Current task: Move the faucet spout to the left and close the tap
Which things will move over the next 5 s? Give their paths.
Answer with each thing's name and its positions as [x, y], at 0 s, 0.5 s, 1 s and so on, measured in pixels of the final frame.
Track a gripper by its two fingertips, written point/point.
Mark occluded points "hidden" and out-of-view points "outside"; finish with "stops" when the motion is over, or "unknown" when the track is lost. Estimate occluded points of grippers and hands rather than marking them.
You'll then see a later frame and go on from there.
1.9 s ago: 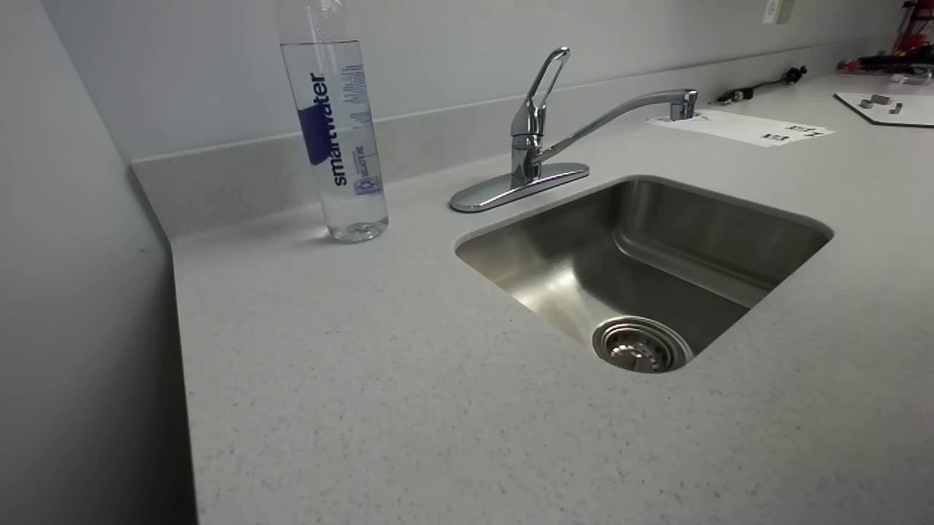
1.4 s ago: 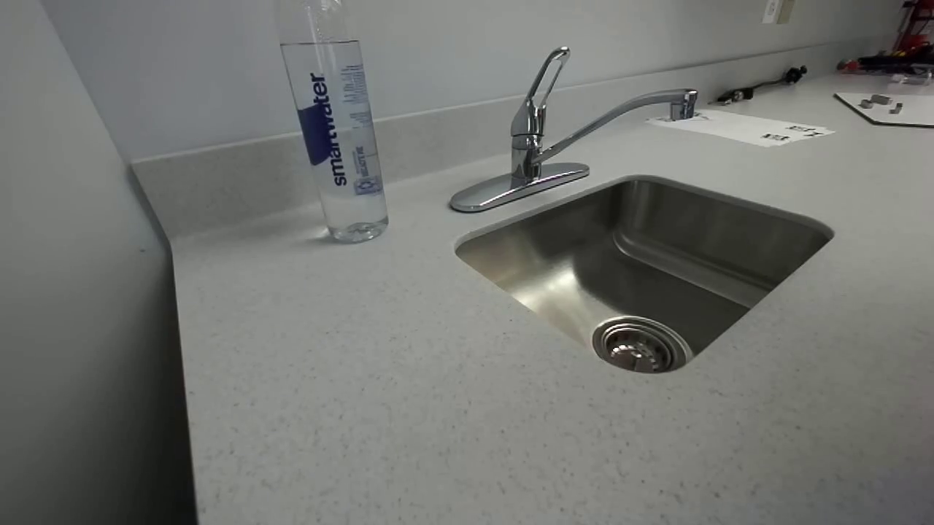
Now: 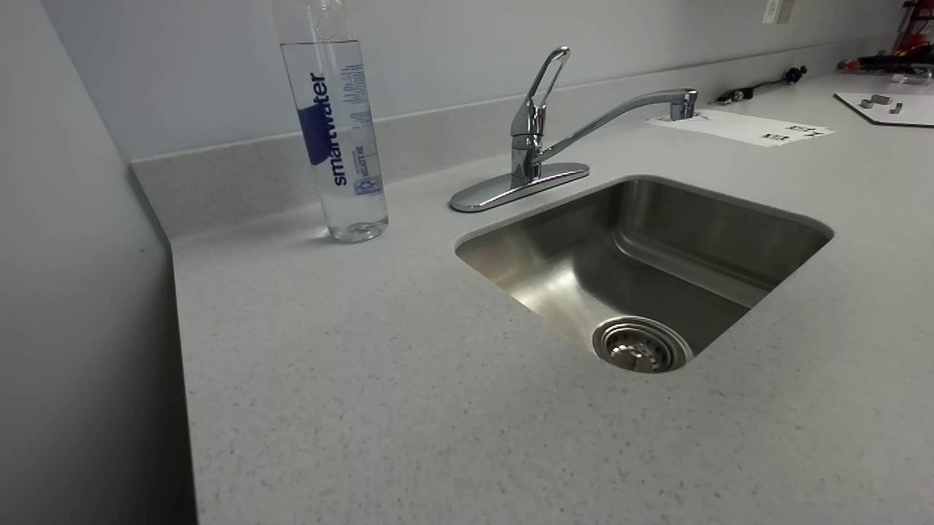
chrome faucet spout: [620, 115] [620, 115] [620, 115] [620, 115] [620, 115] [620, 115] [620, 115] [620, 115] [619, 115] [599, 120] [571, 128]
gripper: outside [892, 39]/[858, 41] [880, 43]/[844, 45] [888, 40]/[850, 41] [840, 53]/[786, 52] [761, 50]/[697, 47] [688, 95]/[647, 95] [630, 121]/[625, 121] [623, 127]/[623, 127] [613, 128]/[613, 128] [595, 131]/[594, 131]

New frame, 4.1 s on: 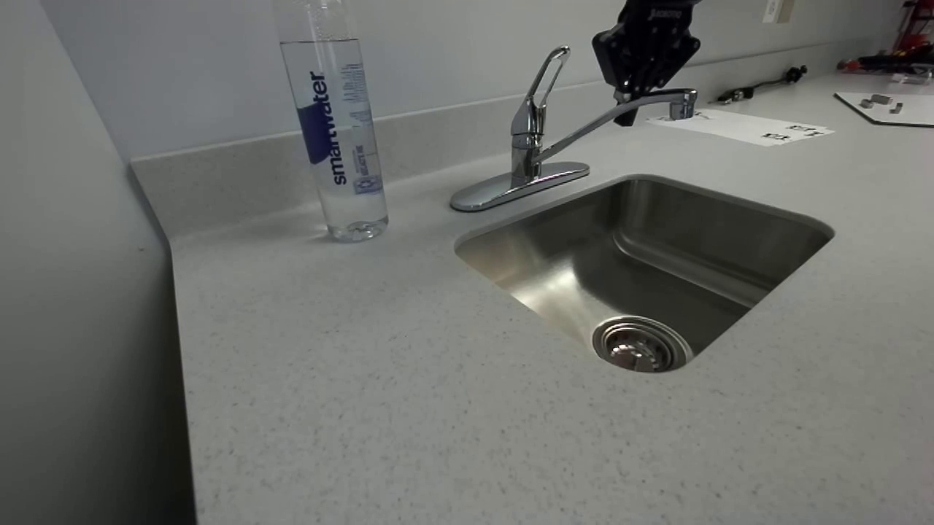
chrome faucet spout: [619, 115] [591, 122] [564, 129] [544, 134] [539, 135] stops
gripper: [622, 126]/[621, 126] [608, 129]/[608, 129] [590, 130]/[589, 130] [554, 116]/[554, 116] [480, 91]/[480, 91] [466, 78]/[466, 78] [471, 39]/[471, 39] [496, 40]/[496, 40] [507, 45]/[506, 45] [520, 68]/[520, 68] [538, 84]/[537, 84]

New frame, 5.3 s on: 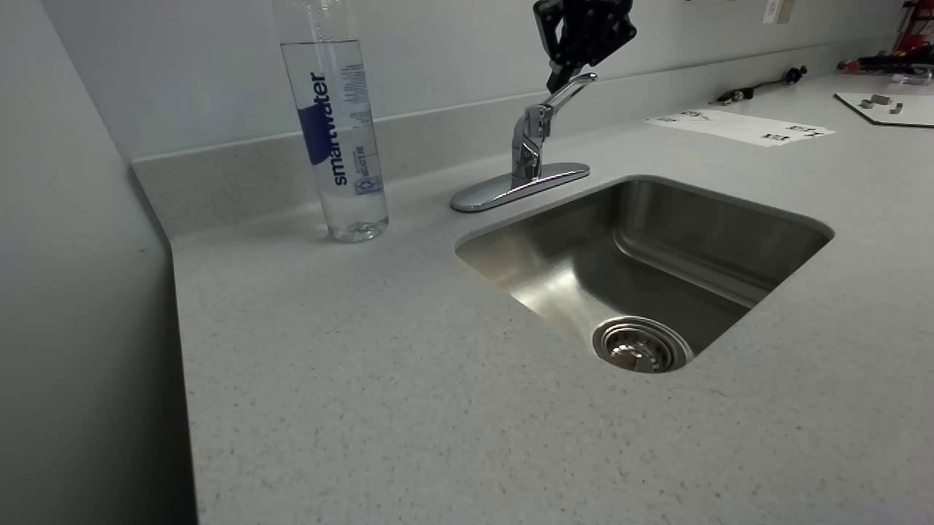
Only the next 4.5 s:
gripper: [552, 92]/[552, 92] [570, 104]/[569, 104] [571, 100]/[571, 100] [562, 65]/[562, 65] [568, 35]/[567, 35] [630, 2]/[629, 2] outside outside outside outside

